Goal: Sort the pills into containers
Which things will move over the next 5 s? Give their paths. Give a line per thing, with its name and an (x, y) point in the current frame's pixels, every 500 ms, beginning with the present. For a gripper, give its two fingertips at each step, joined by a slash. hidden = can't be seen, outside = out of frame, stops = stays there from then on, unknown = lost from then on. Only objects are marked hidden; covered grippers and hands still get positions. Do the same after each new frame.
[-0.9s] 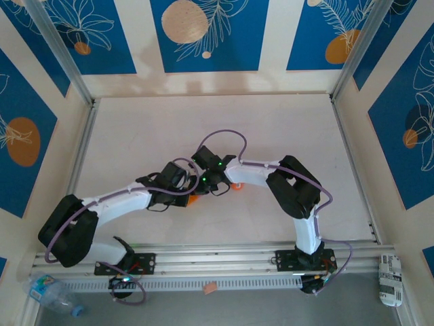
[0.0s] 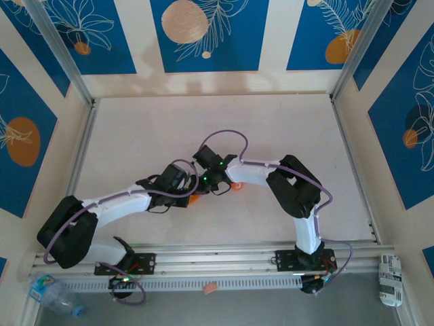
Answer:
robot's left gripper: (186, 199)/(187, 199) (184, 194)/(191, 196) (176, 173)/(189, 175) (174, 175)/(186, 178) (180, 189)/(189, 192) (186, 194)/(192, 196) (188, 193)/(190, 194) (190, 191)/(192, 192) (188, 177)/(195, 179) (155, 141)/(181, 145) (122, 157)/(149, 158)
robot's right gripper: (192, 193)/(193, 192) (196, 187)/(197, 187) (199, 166)/(199, 167) (202, 166)/(203, 166) (200, 185)/(200, 184) (200, 186)/(200, 186) (199, 186)/(199, 186) (199, 186)/(199, 186) (201, 183)/(201, 183) (210, 135)/(229, 137) (288, 134)/(310, 146)

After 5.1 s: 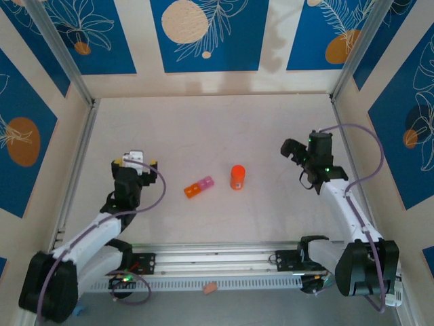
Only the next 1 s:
robot's left gripper: (123, 160)/(149, 160) (127, 159)/(151, 161) (132, 153)/(155, 155)
robot's right gripper: (288, 145)/(310, 156) (283, 158)/(306, 162) (279, 152)/(302, 154)

